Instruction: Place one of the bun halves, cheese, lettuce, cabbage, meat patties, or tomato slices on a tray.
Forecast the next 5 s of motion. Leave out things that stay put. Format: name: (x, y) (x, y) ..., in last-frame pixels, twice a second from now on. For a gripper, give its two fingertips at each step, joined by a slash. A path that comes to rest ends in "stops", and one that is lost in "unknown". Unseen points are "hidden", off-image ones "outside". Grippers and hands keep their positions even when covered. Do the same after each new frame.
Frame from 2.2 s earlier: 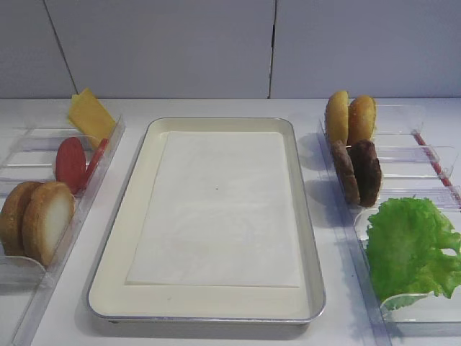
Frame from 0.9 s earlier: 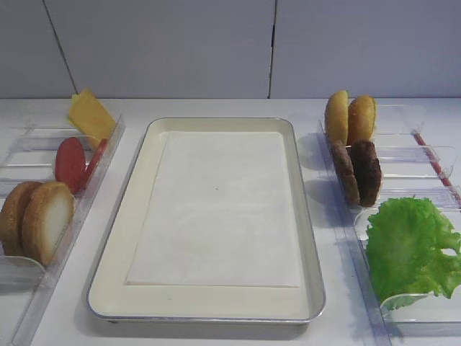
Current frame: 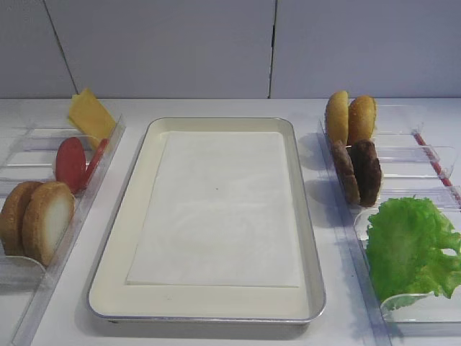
bun half with white cut face: (48, 223) (48, 223) (48, 223) (48, 223) (48, 223) (48, 223) (48, 223) (48, 223) (48, 223) (47, 220) (51, 212)
black gripper: outside outside outside outside (14, 179)/(57, 176) (20, 191)/(61, 188) (22, 195)/(63, 193) (25, 203)/(68, 202) (26, 207)/(61, 209) (23, 203)/(52, 208) (24, 195)/(52, 200)

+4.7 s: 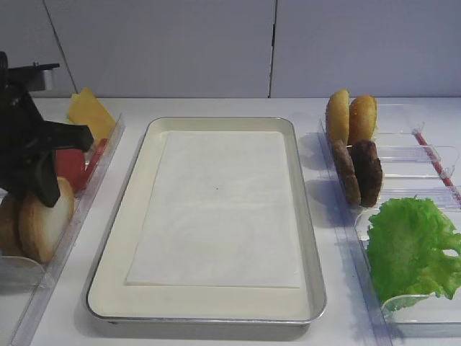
bun half with white cut face: (47, 219) (53, 208) (76, 195) (123, 177) (157, 182) (184, 200) (208, 217) (206, 221) (203, 224) stops
black gripper: (22, 201)/(50, 207) (26, 192)/(53, 196) (47, 180)/(72, 182) (92, 163)/(117, 164) (126, 169)/(149, 169) (154, 187)/(175, 187) (179, 205)/(199, 203) (175, 210)/(202, 204) (171, 215)/(205, 204) (168, 209)/(202, 197) (165, 201)/(198, 189)

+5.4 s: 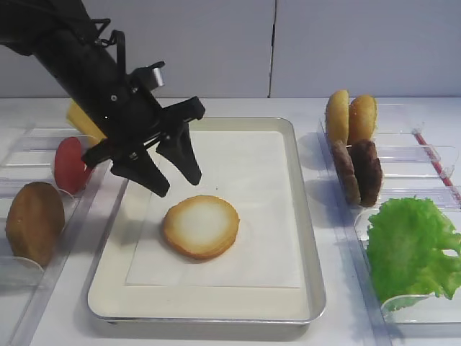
black gripper: (163, 195)/(195, 184) (102, 156)/(142, 155) (44, 128)/(89, 133) outside outside outside outside outside outside outside outside

